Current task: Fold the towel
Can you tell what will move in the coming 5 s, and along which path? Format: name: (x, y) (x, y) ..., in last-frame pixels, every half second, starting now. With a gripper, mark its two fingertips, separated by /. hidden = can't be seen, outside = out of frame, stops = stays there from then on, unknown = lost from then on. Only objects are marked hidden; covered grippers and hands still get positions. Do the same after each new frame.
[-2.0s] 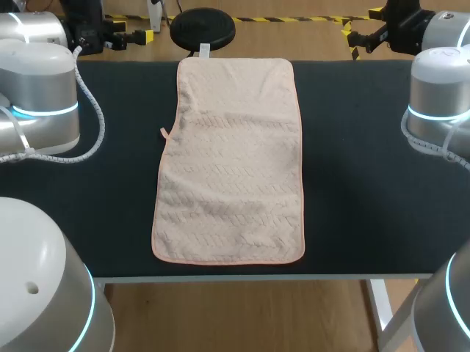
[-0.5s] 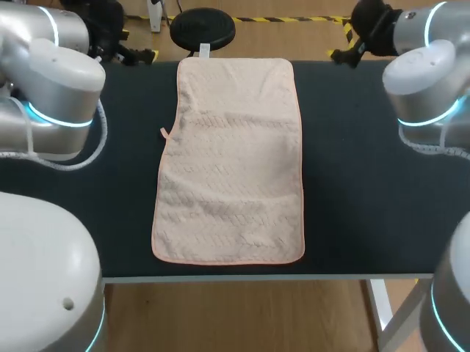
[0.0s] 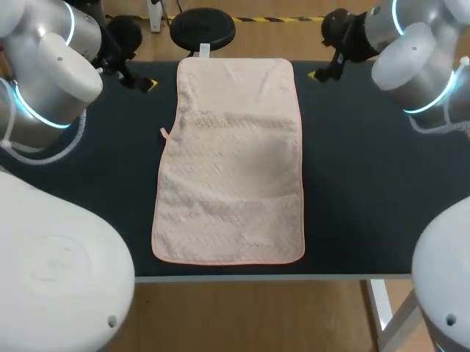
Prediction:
robot's left gripper: (137, 56)/(155, 82) (146, 77)/(153, 105) (162, 100)/(161, 128) (172, 100)/(171, 126) (177, 107)/(175, 133) (180, 112)/(176, 138) (181, 114)/(176, 139) (182, 115)/(177, 139) (181, 117)/(176, 142) (181, 118)/(176, 142) (178, 126)/(176, 139)
robot's right gripper: (310, 76)/(321, 47) (296, 99)/(305, 73) (293, 122)/(297, 99) (296, 131)/(298, 108) (295, 133)/(294, 110) (297, 137)/(293, 115) (295, 137)/(291, 116) (295, 138)/(291, 117) (295, 141)/(292, 120) (295, 141)/(292, 122) (293, 133)/(293, 128)

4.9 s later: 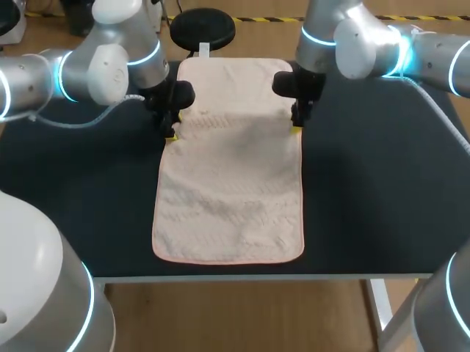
pink towel: (231, 163) (231, 159) (229, 150) (227, 120) (224, 69) (224, 31) (223, 37) (223, 60) (221, 86) (220, 103) (221, 107)
robot's left gripper: (179, 124)/(176, 140) (175, 126)/(175, 126) (171, 96)/(171, 97) (161, 47)/(162, 48) outside outside outside (145, 40)/(145, 41) (140, 70)/(141, 71) (146, 87)/(147, 88) (153, 87)/(154, 88)
robot's right gripper: (293, 135)/(293, 127) (292, 126)/(292, 126) (295, 100)/(295, 100) (301, 48)/(301, 47) outside outside outside (298, 26)/(298, 25) (297, 56)/(297, 55) (291, 77)/(291, 77) (284, 83)/(284, 82)

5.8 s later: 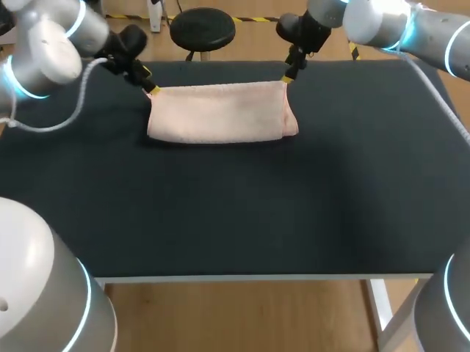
robot's left gripper: (151, 76)/(159, 90) (131, 86)/(131, 109) (126, 100)/(123, 124) stops
robot's right gripper: (284, 83)/(286, 68) (287, 95)/(291, 75) (284, 100)/(290, 79) (285, 96)/(288, 76) (306, 83)/(313, 72) (316, 79)/(326, 78) (312, 91)/(322, 94) (299, 103)/(308, 107) (288, 106)/(298, 113) (282, 105)/(292, 116) (270, 108)/(281, 120)

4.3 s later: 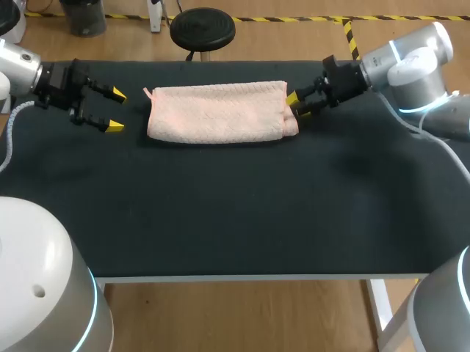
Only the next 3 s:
pink towel: (221, 113) (221, 113) (221, 113) (219, 113) (211, 109) (194, 104) (184, 105)
robot's right gripper: (285, 105)/(295, 114) (275, 107)/(286, 119) (265, 110)/(277, 121) (263, 115)/(266, 117) (240, 100)/(241, 100) (201, 90)/(203, 90) (166, 97)/(169, 96)

